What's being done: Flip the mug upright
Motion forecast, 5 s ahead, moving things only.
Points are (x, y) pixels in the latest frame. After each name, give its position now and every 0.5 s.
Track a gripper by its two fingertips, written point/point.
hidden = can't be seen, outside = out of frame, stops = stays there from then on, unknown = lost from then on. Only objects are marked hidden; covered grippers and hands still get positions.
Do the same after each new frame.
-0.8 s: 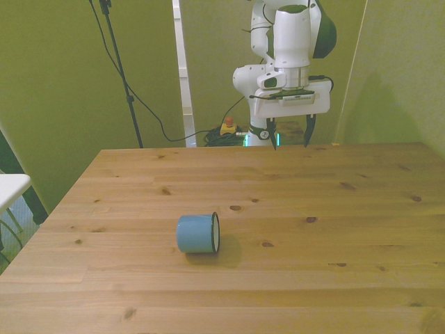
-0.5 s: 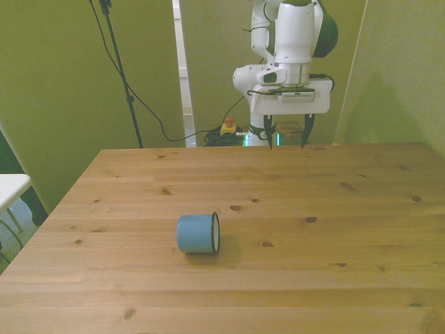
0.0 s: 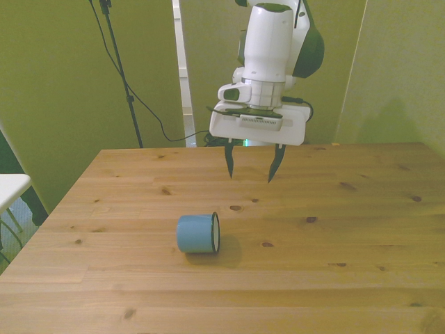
blue enamel mug: (198, 233) (198, 233) (198, 233) (198, 233) (198, 233) (198, 233) (198, 234) (192, 234) (183, 235) (178, 233) (196, 225)
gripper: (235, 173)/(268, 177) (211, 185)/(247, 194) (202, 194)/(237, 211) (198, 192)/(229, 214) (194, 199)/(222, 223) (180, 203)/(207, 230) (175, 203)/(200, 230) (176, 206)/(198, 229) (184, 213)/(196, 225) (183, 216)/(184, 217) (174, 187)/(174, 187)

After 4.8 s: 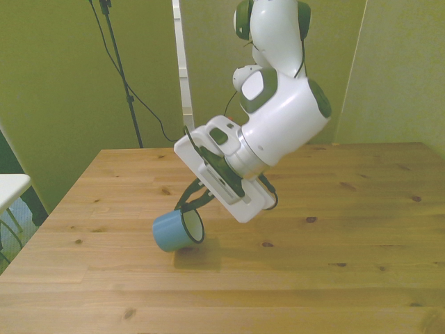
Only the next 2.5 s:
blue enamel mug: (178, 229) (224, 218) (270, 207) (298, 207) (300, 218) (303, 218)
gripper: (180, 208)/(180, 209) (206, 169)/(206, 169) (262, 181)/(262, 181) (278, 200)/(278, 200) (282, 209)/(282, 209) (288, 209)/(288, 209)

